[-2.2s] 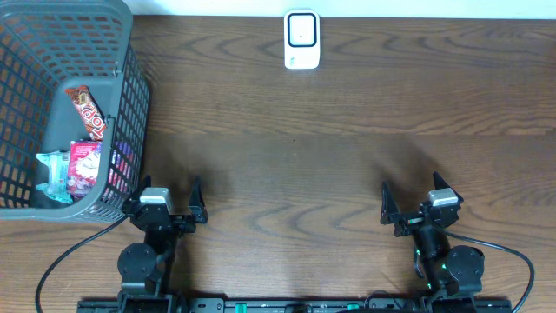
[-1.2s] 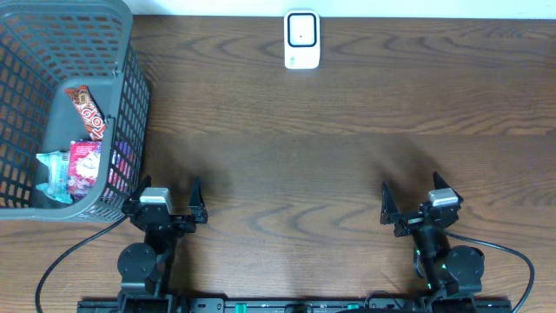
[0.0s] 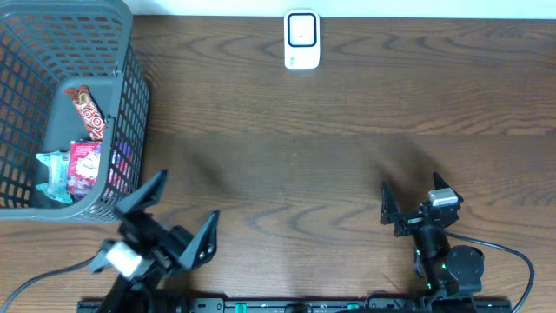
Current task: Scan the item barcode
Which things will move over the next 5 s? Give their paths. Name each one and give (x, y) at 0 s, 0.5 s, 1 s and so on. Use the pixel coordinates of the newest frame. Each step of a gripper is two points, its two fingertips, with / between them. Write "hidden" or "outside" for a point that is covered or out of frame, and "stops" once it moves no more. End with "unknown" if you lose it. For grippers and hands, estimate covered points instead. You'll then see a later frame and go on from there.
pink and purple square pack: (97, 168) (97, 168) (97, 168) (97, 168) (97, 168) (97, 168) (86, 156) (64, 124) (54, 45) (189, 67) (302, 116)
robot's left gripper: (164, 171)/(214, 209) (48, 32)/(123, 35) (16, 82)/(67, 57) (56, 130)/(80, 90) (77, 163)/(97, 127) (95, 170)/(117, 140) (106, 167)/(108, 165) (38, 102)/(39, 98) (32, 18)/(34, 14) (273, 60)/(277, 60) (298, 108)/(310, 110)

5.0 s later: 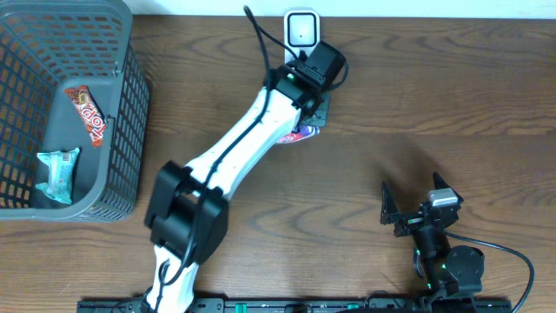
red-brown candy bar: (88, 115) (88, 115) (88, 115) (88, 115) (88, 115) (93, 109) (121, 78) (149, 46) (214, 51) (336, 109) (345, 137)
robot's left gripper: (298, 108)/(310, 110) (264, 65)/(305, 72) outside/(11, 9) (20, 102)/(60, 75) (56, 107)/(80, 90) (76, 123)/(102, 106) (91, 121)/(92, 121) (11, 7)/(12, 6) (270, 20)/(271, 20) (345, 89)/(355, 88) (297, 50)/(325, 46)

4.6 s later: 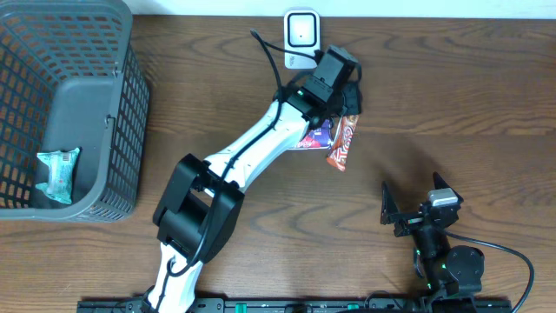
red-brown candy bar: (345, 136) (345, 137) (345, 138) (345, 138) (345, 138) (345, 138) (345, 138) (345, 138) (345, 138) (349, 141) (356, 144)
teal packet: (57, 176) (57, 176) (57, 176) (57, 176) hidden hidden hidden hidden (282, 60) (340, 101) (343, 110)
robot's left gripper: (342, 96)/(361, 94) (239, 18)/(269, 11) (37, 93)/(67, 68) (50, 151)/(81, 136) (45, 170)/(76, 154) (70, 172)/(74, 170) (37, 89)/(41, 86) (105, 5)/(110, 2) (305, 51)/(310, 51) (331, 88)/(348, 89) (283, 18)/(310, 15)

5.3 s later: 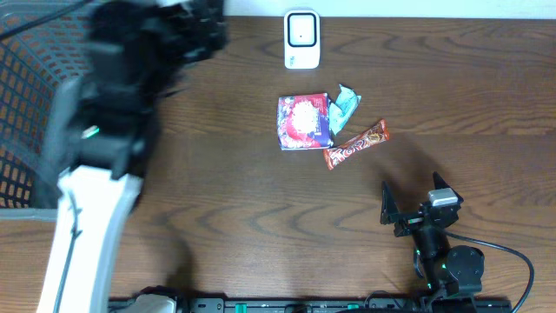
small orange packet: hidden hidden hidden hidden hidden hidden hidden (99, 190) (99, 190) hidden (61, 130)
robot's left gripper: (164, 10)/outside (20, 98)/(62, 61) (30, 162)/(56, 120) (51, 192)/(68, 150) (68, 203)/(86, 165) (74, 207)/(90, 171) (73, 199)/(86, 171) (73, 163)/(90, 144) (82, 195)/(109, 162) (95, 202)/(108, 185) (76, 156)/(79, 151)

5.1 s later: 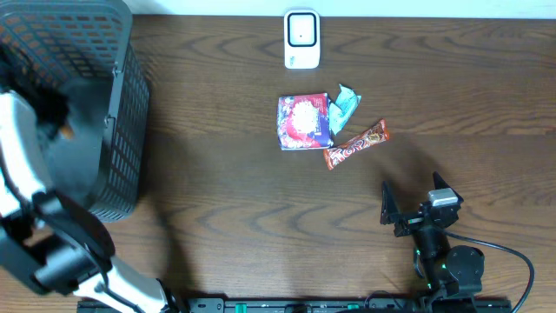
teal packet: (343, 110) (343, 110) (343, 110) (343, 110) (343, 110) (343, 110) (343, 110) (343, 110) (343, 110) (343, 110) (354, 121)
small orange packet: (61, 130) (156, 70) (214, 35) (258, 122) stops
robot's left gripper: (51, 113)/(54, 107) (79, 7)/(84, 0) (240, 79)/(247, 79) (236, 104)/(270, 106) (150, 67)/(199, 55) (123, 73)/(174, 57) stops
robot's right gripper: (385, 183)/(432, 174) (385, 183)/(432, 174) (385, 183)/(432, 174) (385, 183)/(432, 174) (385, 183)/(432, 174) (371, 189)/(411, 169) (401, 193)/(436, 160) (376, 95)/(420, 91) (323, 93)/(351, 100) (318, 97)/(333, 100) (334, 108)/(344, 112)

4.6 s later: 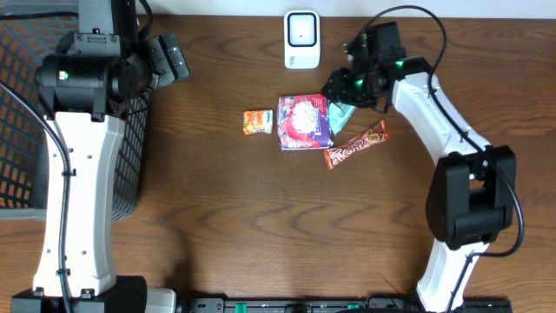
pink and purple square pack: (305, 122) (305, 122) (305, 122) (305, 122) (312, 120) (318, 111) (317, 106) (309, 110) (309, 110) (287, 125) (282, 128)
red-brown candy bar: (356, 144) (359, 149) (367, 152) stops
teal packet: (343, 110) (357, 124) (376, 125) stops
robot's right gripper: (324, 91)/(339, 95) (342, 113)/(353, 117) (341, 85)/(374, 91) (315, 119)/(341, 125) (324, 129)/(324, 129) (358, 84)/(358, 84) (310, 112)/(313, 111) (274, 95)/(294, 90) (328, 82)/(338, 82) (285, 122)/(300, 120) (309, 87)/(334, 87)

